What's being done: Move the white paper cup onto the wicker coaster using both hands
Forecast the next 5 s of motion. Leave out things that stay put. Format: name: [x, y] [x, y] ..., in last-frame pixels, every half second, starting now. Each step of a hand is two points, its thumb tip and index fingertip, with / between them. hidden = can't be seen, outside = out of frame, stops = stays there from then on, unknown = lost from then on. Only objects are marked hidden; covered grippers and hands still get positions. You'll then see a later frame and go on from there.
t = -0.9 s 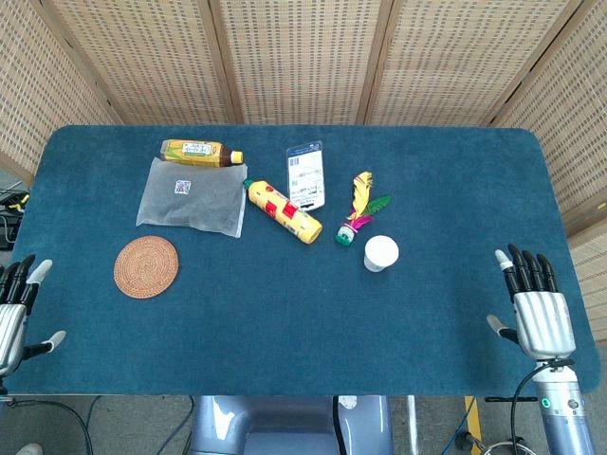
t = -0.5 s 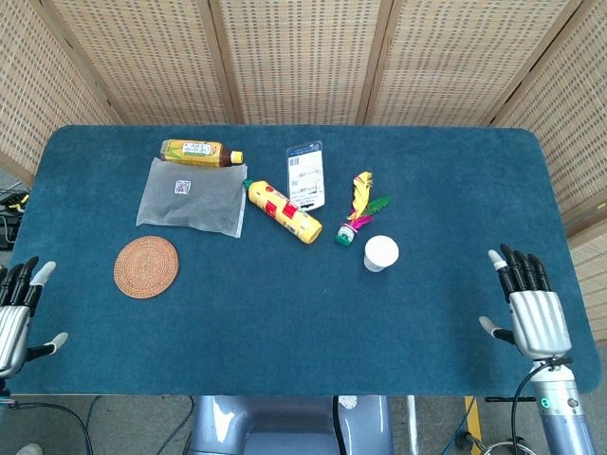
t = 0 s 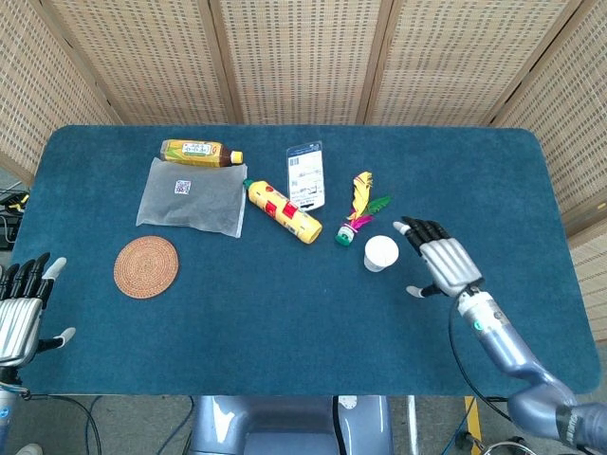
white paper cup: [380, 253] [380, 253] [376, 257] [329, 273] [288, 281] [274, 278] [274, 277] [274, 277] [274, 277] [272, 279] [264, 272]
left robot hand: [73, 330]/[64, 260] [76, 327]/[68, 257] [77, 326]/[70, 257] [78, 326]/[71, 256] [78, 326]/[71, 255] [79, 326]/[73, 256] [96, 324]/[96, 255] [190, 300]/[223, 243] [248, 294]/[291, 248] [255, 295]/[289, 256] [249, 287]/[280, 249]
right robot hand: [408, 288]/[396, 224] [383, 272]/[370, 214] [382, 274]/[370, 232] [336, 288]/[318, 250] [296, 296]/[277, 258] [292, 295]/[264, 238] [355, 284]/[331, 225] [465, 300]/[464, 236] [487, 300]/[494, 235] stops

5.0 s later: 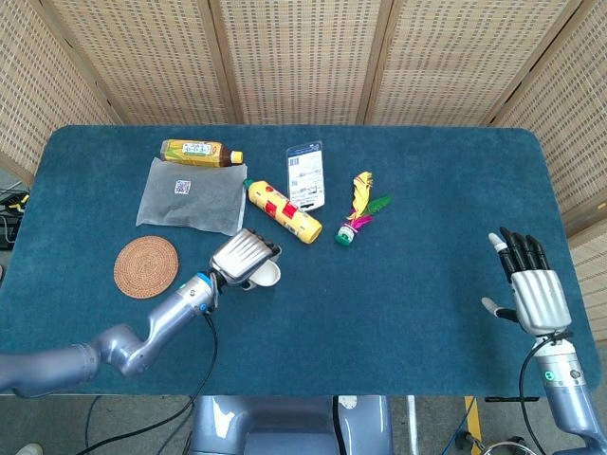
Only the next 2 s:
white paper cup: [264, 272] [168, 267] [131, 265] [135, 260] [137, 259]
left robot hand: [249, 287]/[280, 249] [158, 284]/[178, 240] [121, 282]/[136, 236] [126, 281]/[145, 224] [87, 281]/[84, 213]
right robot hand: [483, 300]/[490, 234] [473, 303]/[477, 238] stops

